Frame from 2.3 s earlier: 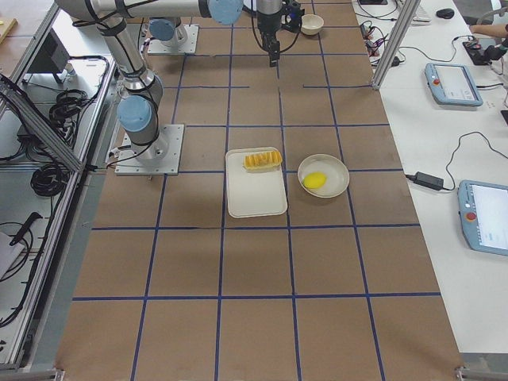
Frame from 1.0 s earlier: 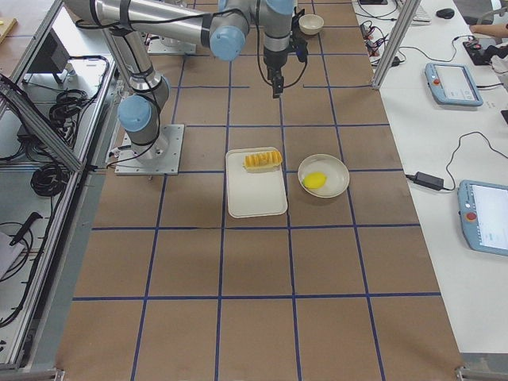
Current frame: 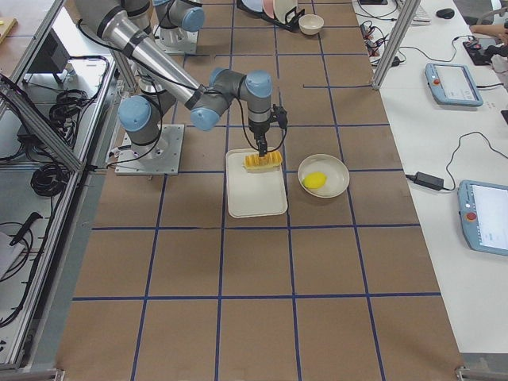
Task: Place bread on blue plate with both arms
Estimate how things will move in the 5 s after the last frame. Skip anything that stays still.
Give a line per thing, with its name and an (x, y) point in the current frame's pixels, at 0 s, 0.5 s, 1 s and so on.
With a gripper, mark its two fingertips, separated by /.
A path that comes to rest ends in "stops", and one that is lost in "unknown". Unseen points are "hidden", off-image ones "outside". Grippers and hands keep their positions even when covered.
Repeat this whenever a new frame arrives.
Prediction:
yellow bread loaf: (263, 160) (263, 160) (263, 160) (263, 160) (263, 160) (263, 160) (263, 160) (265, 161) (269, 157) (277, 140) (278, 120)
blue plate: (253, 1) (253, 1) (253, 1) (253, 1) (253, 1) hidden hidden hidden hidden (275, 3) (277, 4)
left gripper: (263, 157)/(263, 150) (263, 162)/(263, 154) (264, 166)/(264, 157) (264, 170)/(264, 160) (263, 168)/(263, 160) (264, 168)/(264, 160) (265, 168)/(265, 160) (266, 167)/(266, 160) (270, 161)/(270, 155) (279, 143)/(279, 138) (279, 123)/(279, 117)

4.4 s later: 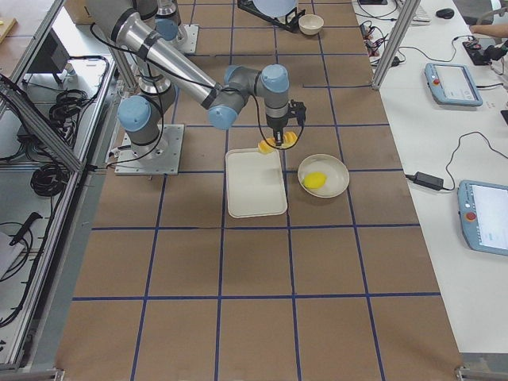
yellow bread loaf: (277, 143) (278, 123) (278, 103) (279, 86) (279, 88) (279, 90) (279, 89) (278, 85) (270, 72) (271, 79) (272, 86)
blue plate: (275, 2) (277, 4) (280, 6) (282, 11) (283, 37) (283, 64) (280, 77) (277, 87) stops
left gripper: (279, 146)/(279, 141) (279, 126)/(279, 120) (279, 106)/(279, 100) (279, 88)/(279, 83) (280, 90)/(280, 85) (281, 92)/(280, 86) (281, 91)/(280, 85) (279, 88)/(278, 82) (270, 75)/(270, 70) (270, 79)/(271, 74) (271, 83)/(272, 78)
right gripper: outside outside outside outside outside (287, 52)/(287, 56) (284, 63)/(284, 67) (282, 73)/(282, 77) outside outside outside

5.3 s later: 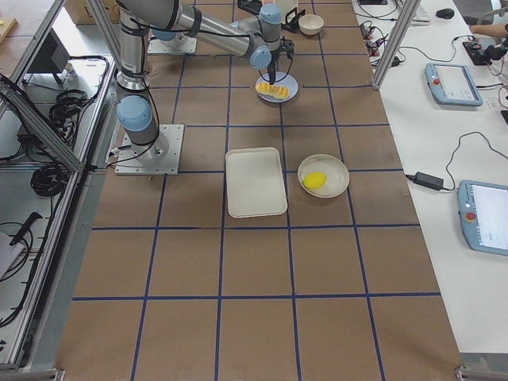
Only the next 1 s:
left gripper: (271, 85)/(272, 80) (285, 79)/(285, 74) (298, 73)/(298, 68)

